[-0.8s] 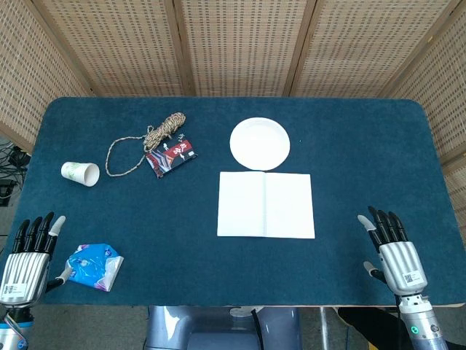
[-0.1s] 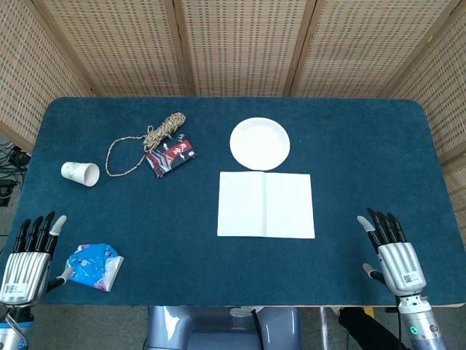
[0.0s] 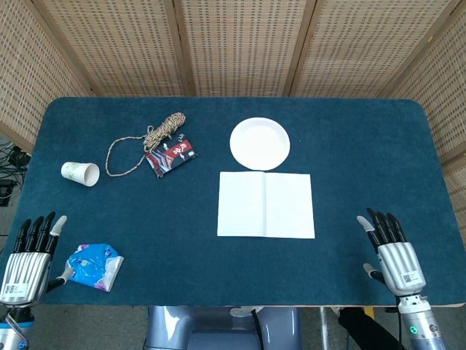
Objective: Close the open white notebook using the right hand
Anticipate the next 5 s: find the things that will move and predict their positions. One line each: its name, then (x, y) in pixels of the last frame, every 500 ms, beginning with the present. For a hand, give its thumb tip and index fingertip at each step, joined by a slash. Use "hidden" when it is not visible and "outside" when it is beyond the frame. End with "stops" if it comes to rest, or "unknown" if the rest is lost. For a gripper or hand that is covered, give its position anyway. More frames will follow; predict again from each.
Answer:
left robot hand: (71, 268)/(65, 217) (72, 268)/(66, 217) (69, 263)/(60, 211) (66, 260)/(56, 209) (64, 258)/(52, 206) stops
right robot hand: (365, 265)/(358, 217) (356, 252)/(349, 205) (304, 235)/(293, 187) (269, 236)/(256, 193) (240, 237)/(227, 198) (240, 238)/(227, 201) (241, 240)/(227, 204) (242, 239)/(229, 202) (244, 237)/(232, 200) stops

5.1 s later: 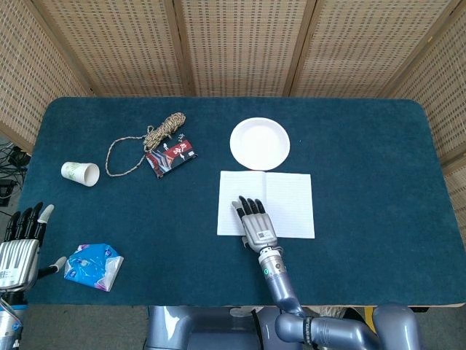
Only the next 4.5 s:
white notebook with yellow spine: (266, 204) (266, 204) (271, 195) (273, 194) (280, 192) (294, 192) (299, 192) (301, 195) stops
white paper plate: (260, 144) (260, 144) (262, 138) (263, 138) (264, 136) stops
left robot hand: (65, 257)/(52, 206) (66, 257)/(53, 206) (66, 257)/(53, 206) (66, 258)/(54, 206) (67, 259)/(54, 207) (69, 260)/(56, 208) (71, 261)/(58, 209) (70, 264)/(57, 212) (68, 267)/(58, 215) (70, 269)/(60, 218)
right robot hand: (243, 236)/(233, 202) (244, 234)/(234, 198) (248, 221)/(243, 192) (254, 219)/(252, 189) (263, 214)/(265, 183) (278, 210)/(281, 180) (291, 215)/(299, 180) (313, 217)/(323, 182) (319, 236)/(320, 195) (353, 255)/(348, 214)

